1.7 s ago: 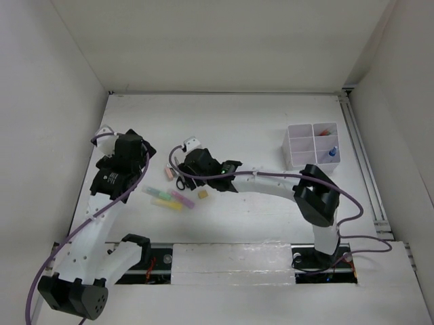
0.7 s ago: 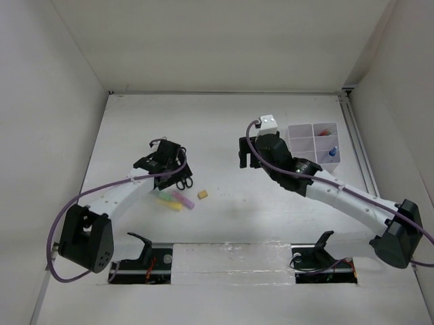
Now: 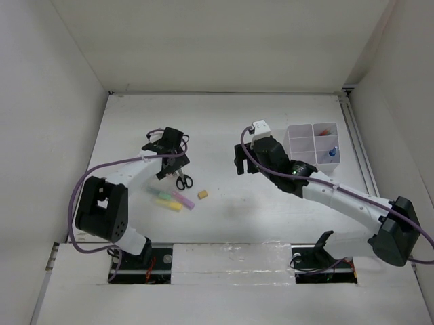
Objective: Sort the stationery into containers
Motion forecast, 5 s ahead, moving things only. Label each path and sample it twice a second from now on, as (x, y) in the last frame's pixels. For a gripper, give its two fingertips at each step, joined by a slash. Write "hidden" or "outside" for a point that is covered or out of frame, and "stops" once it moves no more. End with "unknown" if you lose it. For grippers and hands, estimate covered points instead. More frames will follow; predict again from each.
robot's left gripper: (166, 173)/(182, 165) (161, 173)/(175, 164) (161, 172)/(171, 165) (161, 172)/(169, 166) (162, 171)/(170, 165) (164, 172)/(172, 165) (164, 175)/(171, 167) (165, 174)/(170, 170) (176, 147)/(181, 144) (207, 144)/(214, 143) (213, 140)/(219, 139)
robot's right gripper: (235, 160)/(254, 154) (234, 161)/(253, 155) (233, 163)/(252, 156) (233, 163)/(252, 156) (233, 163)/(252, 156) (234, 165)/(252, 158) (235, 165)/(254, 157) (235, 166)/(253, 159) (222, 172)/(235, 163) (211, 157)/(224, 153) (210, 149)/(219, 146)

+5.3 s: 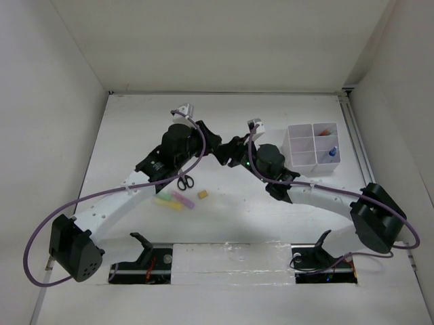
small pink stapler: hidden hidden (226, 144) hidden (298, 127) (298, 128) (299, 129) hidden hidden hidden hidden
robot's left gripper: (213, 139)/(219, 138) (214, 139)/(221, 137) (209, 115)/(230, 107) (189, 134)/(211, 124) (182, 144)/(205, 135) (182, 147)/(206, 141) (183, 147)/(207, 141) (184, 147)/(208, 142) (182, 149)/(207, 142) (161, 160)/(182, 146) (170, 171)/(181, 163)
robot's right gripper: (211, 147)/(218, 145) (212, 146)/(217, 145) (222, 148)/(228, 147) (285, 120)/(290, 126) (305, 123)/(306, 131) (298, 126)/(299, 133) (302, 126)/(302, 133) (300, 124)/(301, 134) (297, 116)/(300, 132) (261, 102)/(275, 112) (241, 130)/(257, 130)

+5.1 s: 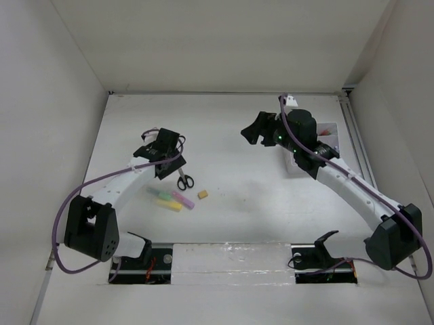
black-handled scissors: (183, 175) (183, 175) (183, 175) (183, 174) (185, 168) (219, 145) (243, 151) (248, 150) (260, 142) (287, 139) (314, 136)
robot's left gripper: (168, 172)/(179, 165) (170, 186)/(177, 183) (173, 186)/(180, 183) (175, 185)/(179, 184) (178, 178)/(179, 177) (212, 157)/(213, 157) (233, 160)/(234, 161) (236, 160)/(237, 160) (224, 154)/(247, 163) (209, 155)/(236, 157) (175, 156)/(201, 148)
robot's right gripper: (242, 131)/(257, 131) (248, 136)/(264, 135) (250, 137)/(265, 136) (251, 138)/(266, 137) (254, 140)/(268, 138) (258, 128)/(269, 126) (244, 140)/(254, 138) (238, 148)/(239, 147) (251, 138)/(251, 138) (321, 126)/(321, 126) (344, 129)/(344, 129)

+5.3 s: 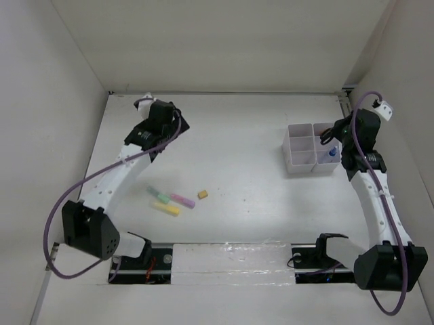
robot's left gripper: (160, 139)/(182, 124) (144, 125)/(155, 106) (170, 118)/(190, 103) (161, 127)/(186, 117) (160, 130)/(186, 121) (156, 131)/(183, 121) (156, 132)/(182, 123) (155, 132)/(182, 123) (155, 133)/(182, 124) (154, 137)/(181, 128) (155, 138)/(181, 130)
robot's right gripper: (338, 122)/(339, 122) (333, 114)/(333, 114) (349, 125)/(349, 125) (349, 125)/(349, 125) (352, 133)/(352, 133) (354, 132)/(354, 133) (355, 132)/(355, 133) (355, 132)/(355, 132) (353, 130)/(353, 130) (350, 129)/(350, 129) (346, 132)/(346, 132)

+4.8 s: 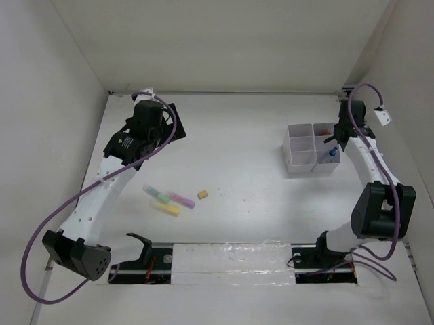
black-handled scissors: (332, 139) (330, 140) (328, 142) (324, 146) (323, 148) (323, 148) hidden (323, 148) stops
robot's left gripper: (154, 137)/(181, 129) (155, 137)/(182, 129) (156, 137)/(183, 129) (157, 138)/(183, 130) (157, 140)/(183, 132) (160, 155)/(184, 144) (162, 172)/(186, 160) (168, 173)/(192, 164) (164, 178)/(188, 169) (160, 167)/(183, 158) (151, 166)/(173, 155)
robot's right gripper: (347, 131)/(347, 131) (345, 134)/(345, 134) (344, 137)/(344, 137) (339, 134)/(344, 142) (335, 115)/(347, 134) (284, 105)/(304, 115) (220, 155)/(236, 145) (212, 183)/(225, 168) (206, 186)/(217, 178) (199, 190)/(212, 183) (200, 198)/(212, 191)

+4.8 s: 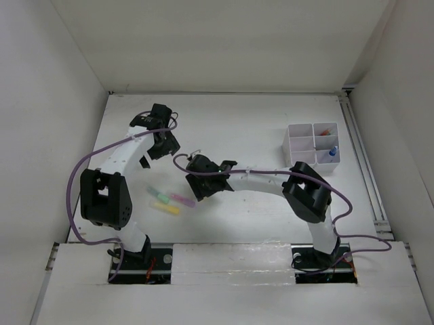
robot's left gripper: (150, 166)/(172, 155) (151, 166)/(173, 155) (151, 165)/(174, 154) (156, 162)/(179, 153) (161, 156)/(184, 147) (163, 157)/(187, 148) (164, 155)/(187, 147) (164, 154)/(187, 146) (143, 154)/(163, 139) (128, 170)/(146, 153) (132, 185)/(151, 168)
robot's right gripper: (199, 196)/(211, 189) (201, 196)/(210, 191) (204, 193)/(211, 190) (256, 133)/(264, 133) (286, 139)/(294, 140) (302, 143)/(310, 144) (300, 145)/(308, 146) (294, 143)/(309, 144) (216, 160)/(229, 152) (179, 200)/(188, 188) (182, 200)/(190, 189)

